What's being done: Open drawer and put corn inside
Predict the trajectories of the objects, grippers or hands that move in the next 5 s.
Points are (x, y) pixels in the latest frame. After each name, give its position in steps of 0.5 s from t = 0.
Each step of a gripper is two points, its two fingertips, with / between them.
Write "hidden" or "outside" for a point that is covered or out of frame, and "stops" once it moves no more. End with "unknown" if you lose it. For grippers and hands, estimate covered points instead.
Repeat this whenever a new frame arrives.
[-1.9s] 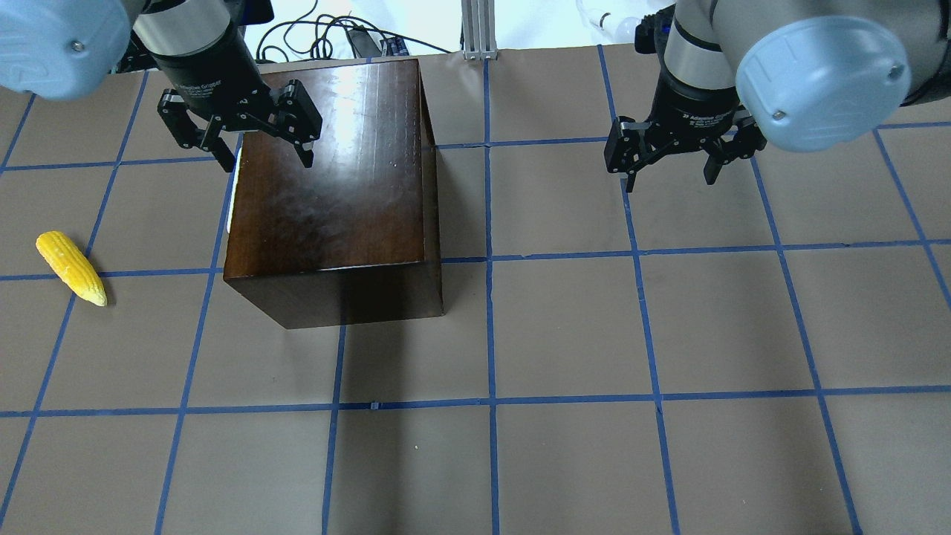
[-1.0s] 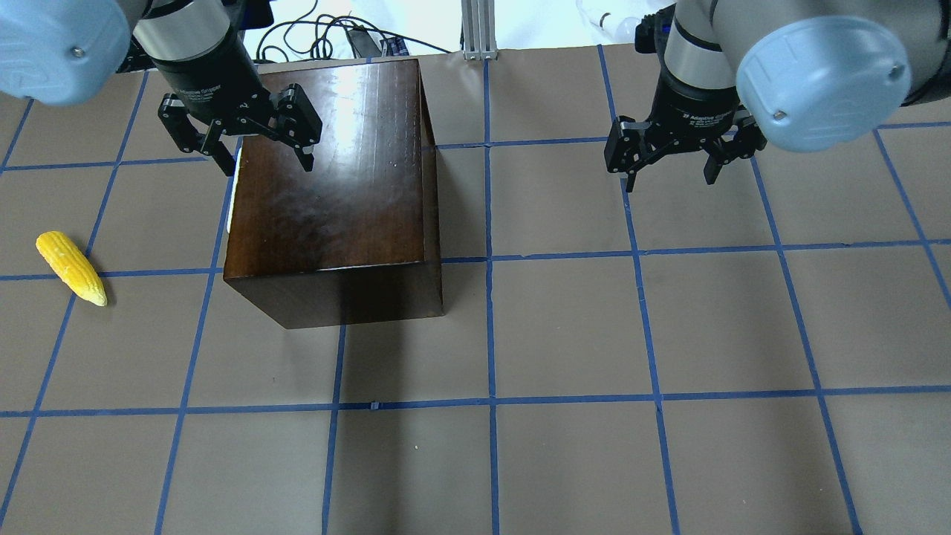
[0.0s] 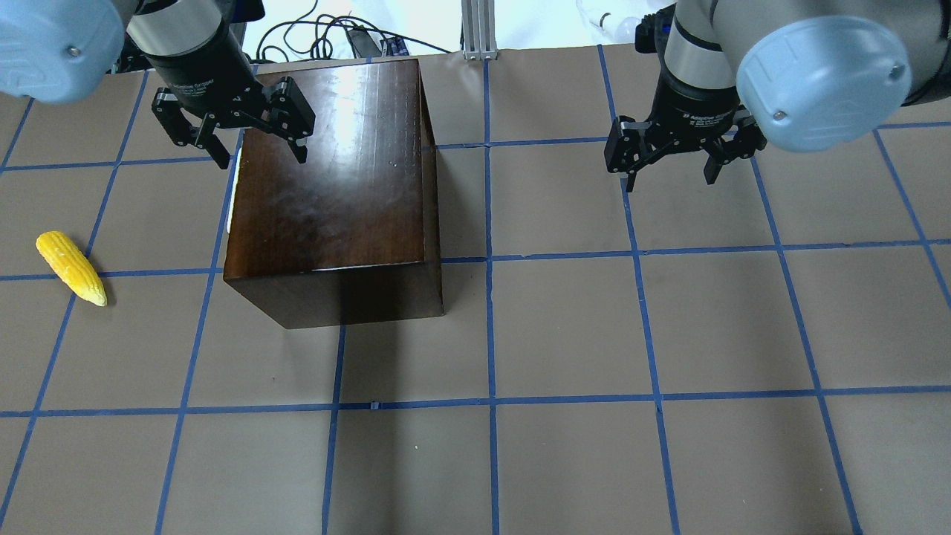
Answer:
robot's left gripper: (230, 164)/(301, 158) (166, 154)/(237, 144) (91, 141)/(155, 134) (111, 161)/(161, 154) (156, 183)/(200, 173) (184, 199)/(224, 186) (192, 206)/(231, 194) (202, 207)/(240, 194) (207, 209)/(244, 196) stops

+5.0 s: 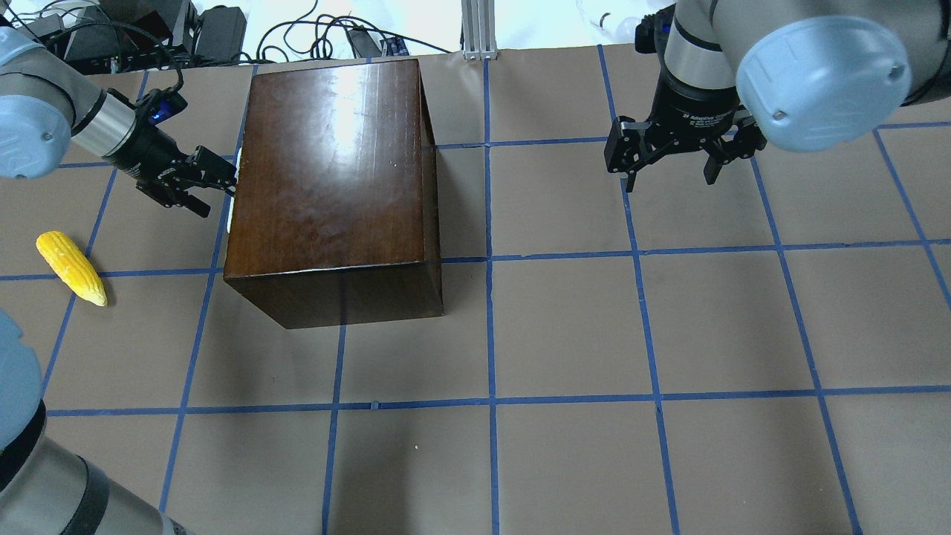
wooden drawer with white handle: (309, 195) (307, 195) (303, 195) (295, 195) (286, 195) (278, 196) (274, 196) (264, 197) (248, 199) (238, 201) (227, 203)
robot's left gripper: (211, 213)/(247, 200) (205, 209)/(242, 197) (199, 209)/(236, 197) (192, 205)/(230, 195) (177, 207)/(215, 197) (167, 209)/(205, 202) (163, 209)/(201, 203) (155, 211)/(193, 206) (135, 211)/(173, 207) (111, 213)/(147, 213) (96, 212)/(133, 213)

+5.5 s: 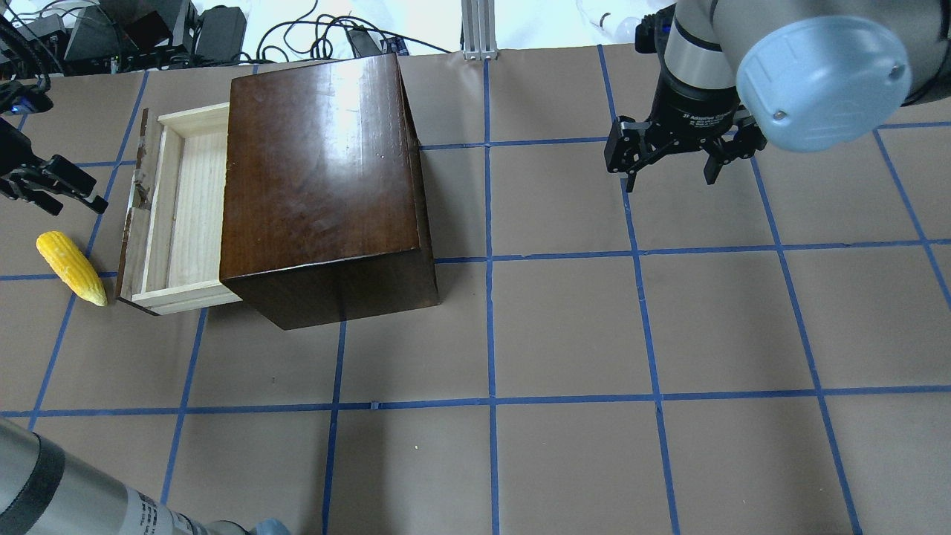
yellow corn cob: (71, 267) (71, 267) (71, 267) (71, 267) (62, 259) (38, 237) (15, 215) (0, 179) (33, 158) (106, 172) (152, 187)
robot's left gripper: (57, 212)/(100, 210) (1, 229)/(52, 220) (13, 257)/(65, 235) (34, 273)/(83, 246) (44, 279)/(90, 252) (49, 275)/(72, 263) (6, 240)/(31, 230) outside/(3, 167) (31, 139)/(52, 136) (115, 152)/(135, 150) (153, 180)/(171, 179)

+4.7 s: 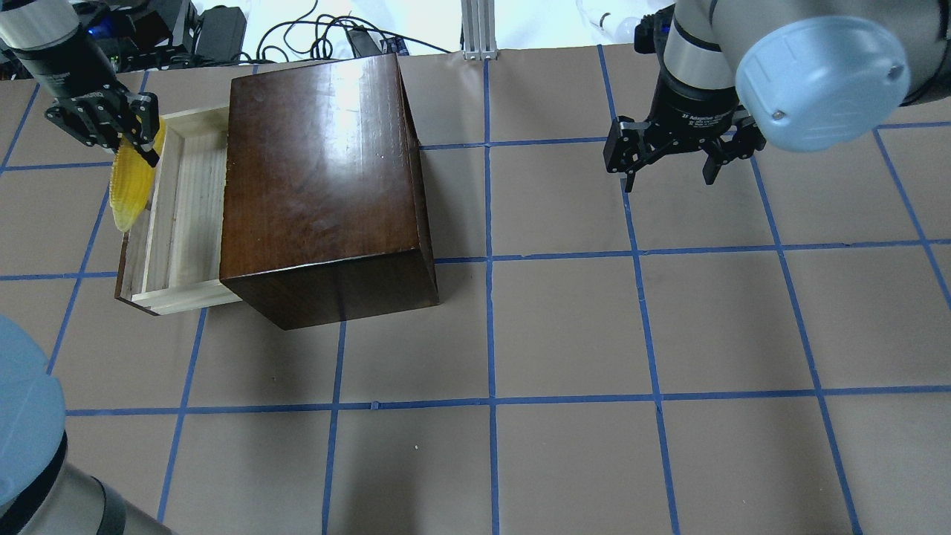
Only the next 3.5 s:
yellow corn cob: (135, 177) (163, 193) (177, 203) (197, 204) (214, 201) stops
robot's left gripper: (135, 166)/(154, 164) (165, 185)/(182, 183) (181, 196)/(196, 194) (157, 183)/(202, 180) (134, 156)/(192, 153) (145, 108)/(212, 110) (209, 123)/(277, 122) (246, 155)/(316, 157)

